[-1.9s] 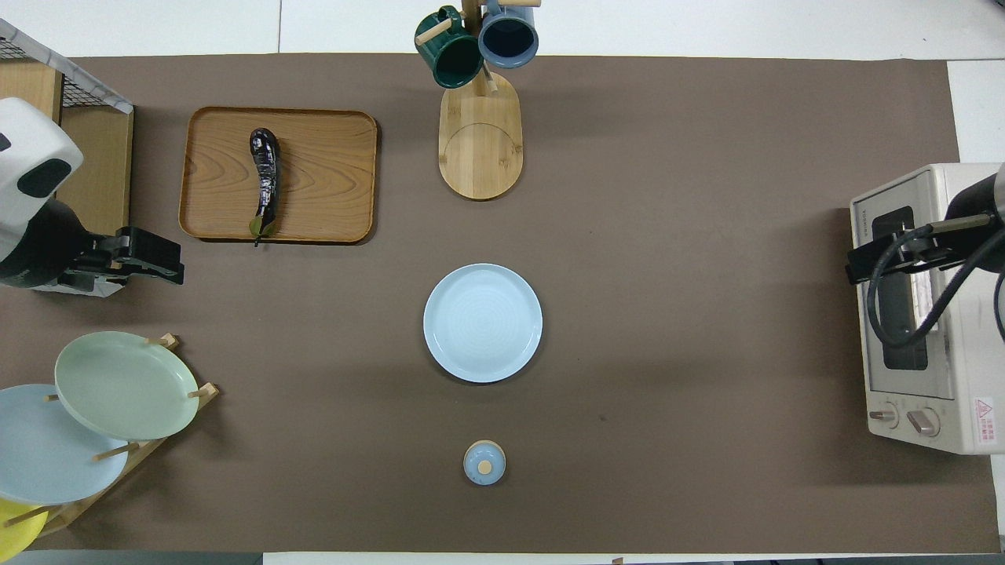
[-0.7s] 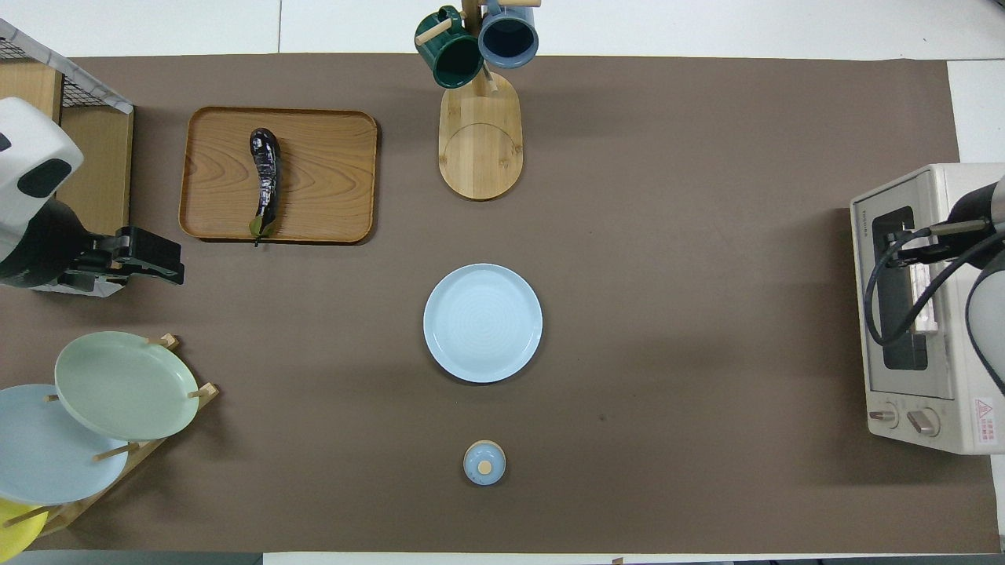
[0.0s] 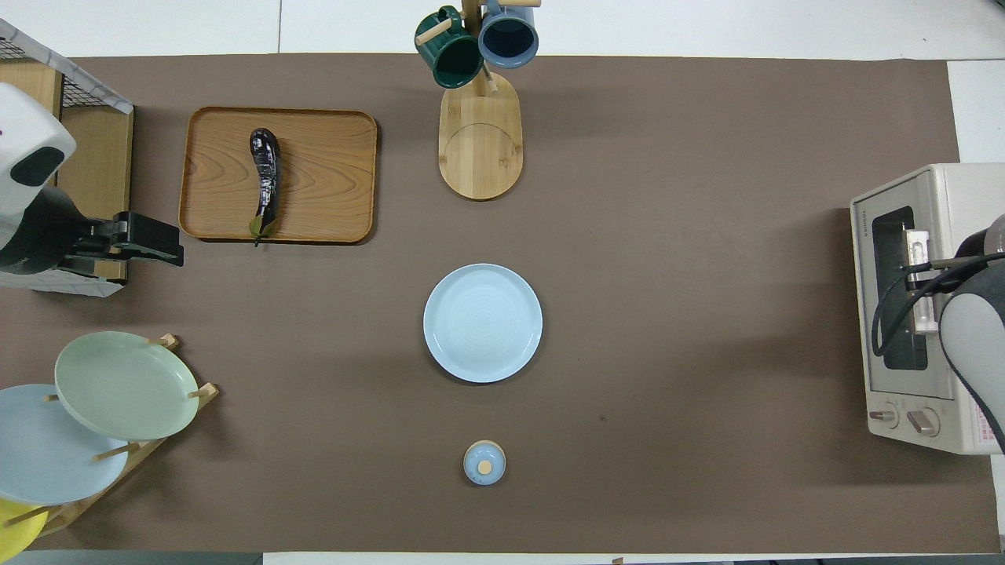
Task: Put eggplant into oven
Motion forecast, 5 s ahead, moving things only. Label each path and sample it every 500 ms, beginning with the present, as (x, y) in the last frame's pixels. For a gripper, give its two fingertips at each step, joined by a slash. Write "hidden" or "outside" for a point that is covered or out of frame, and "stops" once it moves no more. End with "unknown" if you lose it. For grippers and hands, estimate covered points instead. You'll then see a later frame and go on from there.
dark purple eggplant: (265, 182) (265, 182) (265, 182) (265, 182) (265, 182) (265, 182) (265, 182) (261, 177) (252, 166) (272, 170) (316, 180)
toaster oven door: (903, 287) (903, 287) (874, 286) (824, 293) (813, 295) stops
robot's left gripper: (173, 254)/(88, 262) (175, 249)/(91, 257) (201, 233)/(124, 239) (243, 196)/(178, 197) (266, 184)/(208, 181) (288, 176)/(236, 172) (291, 184)/(242, 179) (273, 185)/(257, 183) (260, 171)/(244, 169) (287, 180)/(269, 178) (404, 231)/(385, 230)
robot's right gripper: (924, 287)/(923, 287) (924, 295)/(923, 295) (865, 294)/(864, 294) (765, 280)/(764, 280) (750, 282)/(750, 282) (725, 280)/(723, 280) (745, 278)/(705, 277) (756, 277)/(699, 277) (746, 272)/(688, 277) (794, 265)/(728, 271) (832, 260)/(761, 265)

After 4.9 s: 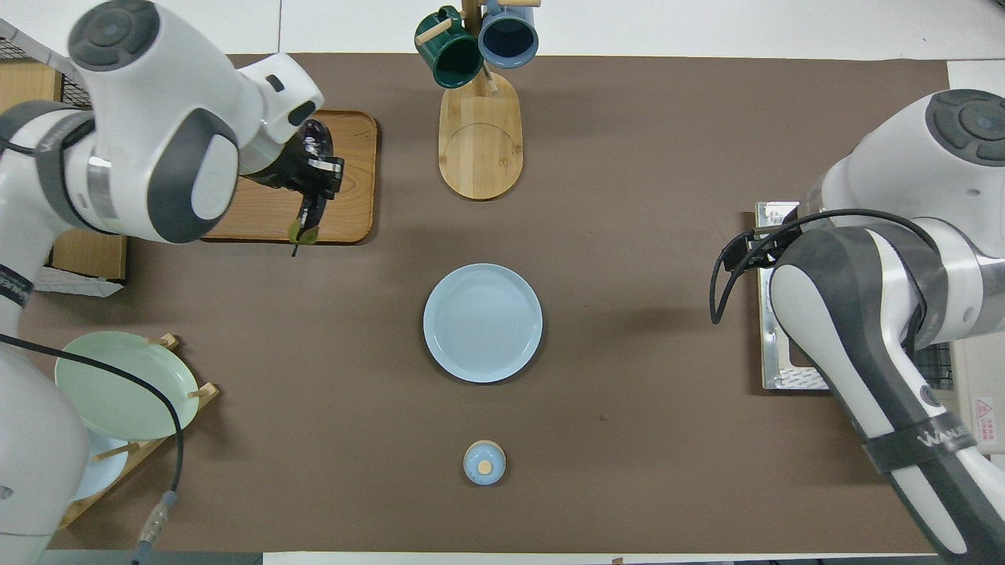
dark purple eggplant: (316, 180) hidden hidden (479, 331) (479, 331) (479, 331) hidden hidden (479, 331) (479, 331) (488, 321)
robot's left gripper: (395, 224)/(377, 223) (473, 307)/(456, 306) (486, 332)/(469, 331) (494, 333)/(461, 330) (442, 262)/(382, 263) (318, 201)/(254, 209) (222, 208)/(151, 214) (189, 242)/(112, 249) (194, 260)/(117, 266) (186, 258)/(106, 264) (189, 265)/(110, 269)
robot's right gripper: (825, 260)/(755, 265) (875, 266)/(793, 274) (892, 263)/(809, 273) (888, 263)/(806, 273) (871, 256)/(791, 266) (614, 270)/(541, 279) (480, 279)/(418, 282) (446, 284)/(398, 287) (440, 309)/(409, 312) (436, 320)/(420, 322) (443, 318)/(440, 318)

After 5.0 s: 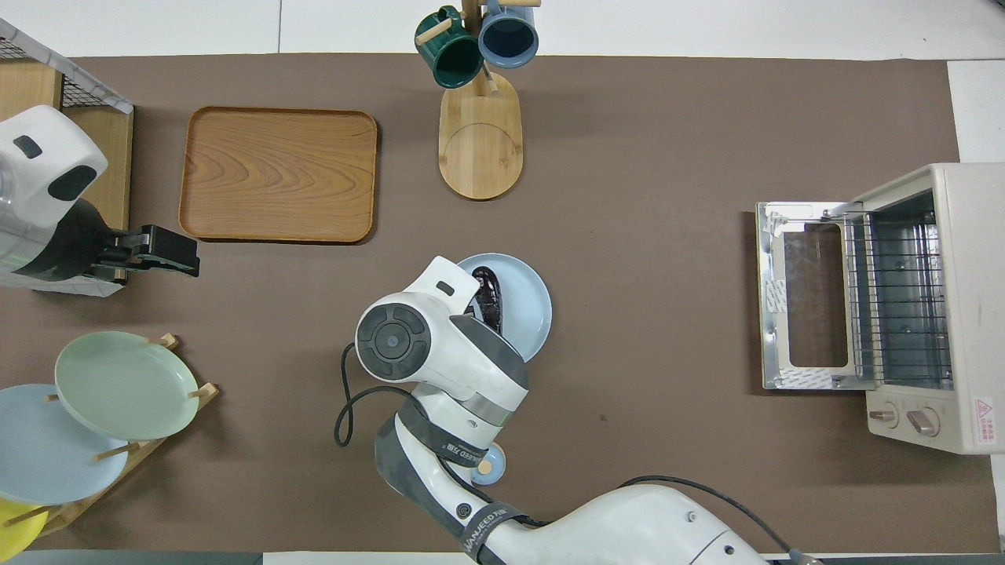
dark purple eggplant: (488, 320) (566, 268) hidden (897, 251) (899, 261) (884, 272) hidden hidden hidden (895, 273) hidden
light blue plate: (493, 312) (547, 266) hidden (881, 258) (884, 266) (882, 270) hidden (890, 275) (890, 275) (890, 275) hidden
toaster oven door: (813, 295) (813, 295) (813, 295) (813, 295) (813, 295) (813, 295) (813, 295) (813, 295) (813, 295) (818, 293) (866, 288)
robot's right gripper: (444, 317)/(442, 318) (568, 253)/(567, 253) (757, 267)/(755, 268) (833, 279)/(831, 280) (835, 290)/(834, 290) (836, 291)/(826, 295) (780, 270)/(780, 270) (732, 284)/(732, 285) (748, 292)/(748, 292) (753, 292)/(752, 292) (826, 264)/(826, 265)

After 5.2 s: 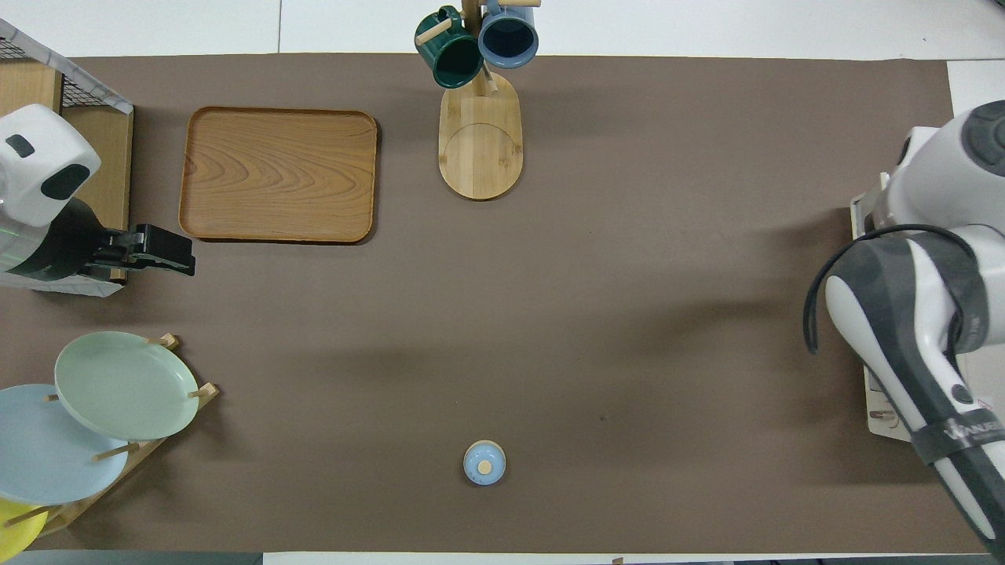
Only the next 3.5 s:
robot's right gripper: (886, 260)/(886, 260) (928, 258)/(923, 260) (947, 244)/(885, 257) (934, 240)/(854, 258) (950, 248)/(867, 264) (965, 249)/(881, 263) (950, 248)/(869, 260) (953, 240)/(871, 252)

